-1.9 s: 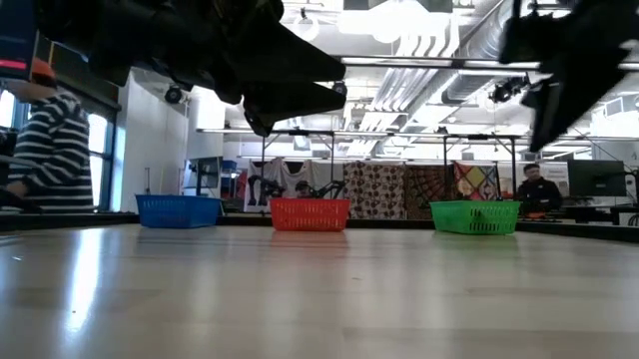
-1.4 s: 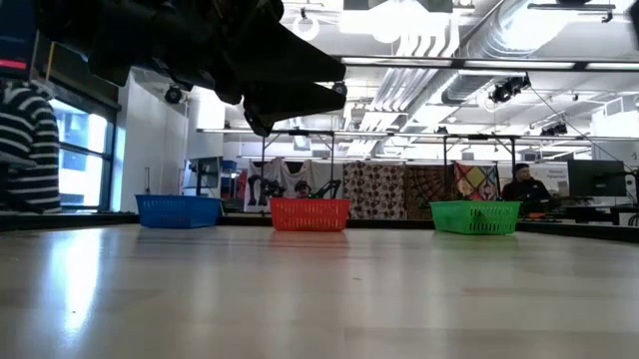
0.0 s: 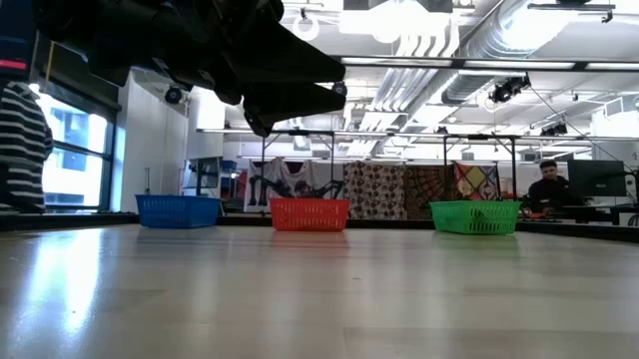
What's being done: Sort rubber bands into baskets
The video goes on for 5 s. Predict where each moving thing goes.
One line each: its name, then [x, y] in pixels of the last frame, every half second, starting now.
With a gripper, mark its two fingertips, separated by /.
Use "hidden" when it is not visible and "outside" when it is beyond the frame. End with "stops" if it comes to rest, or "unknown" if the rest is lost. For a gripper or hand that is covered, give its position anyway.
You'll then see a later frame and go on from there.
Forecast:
tan rubber band: hidden hidden hidden hidden [576, 101] [425, 94] [366, 116] [339, 146] [313, 176] hidden hidden
robot's left gripper: [344, 101]/[343, 76] [344, 102]/[343, 78] [343, 103]/[343, 78] [344, 102]/[343, 79] [329, 116]/[329, 107] [297, 90]/[297, 89] [244, 92]/[244, 92] [242, 105]/[242, 105] [249, 122]/[249, 122] [249, 122]/[249, 122] [247, 108]/[247, 108]
robot's right gripper: outside outside outside outside outside [429, 84]/[429, 84] [340, 92]/[340, 92] [321, 138]/[321, 138] [318, 170]/[318, 170] [320, 182]/[322, 182] [320, 183]/[321, 183]

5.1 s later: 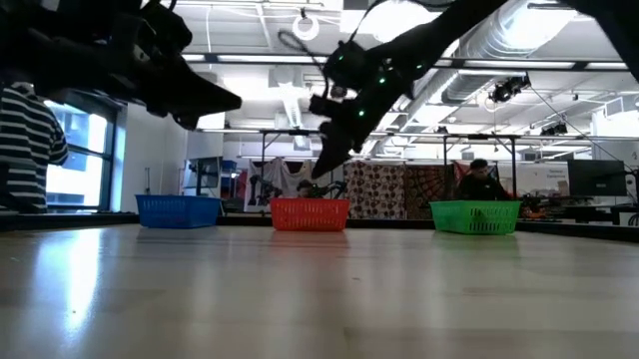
robot's left gripper: [242, 104]/[242, 104] [221, 66]/[221, 66] [195, 48]/[195, 48] [174, 42]/[174, 42] [166, 64]/[166, 64] [159, 70]/[159, 70] [158, 75]/[158, 75] [166, 88]/[166, 88] stops
robot's right gripper: [316, 179]/[316, 179] [345, 123]/[345, 123] [416, 106]/[416, 106] [459, 104]/[459, 104] [481, 106]/[481, 106] [491, 102]/[491, 102] [491, 100]/[491, 100] [486, 110]/[486, 110] stops

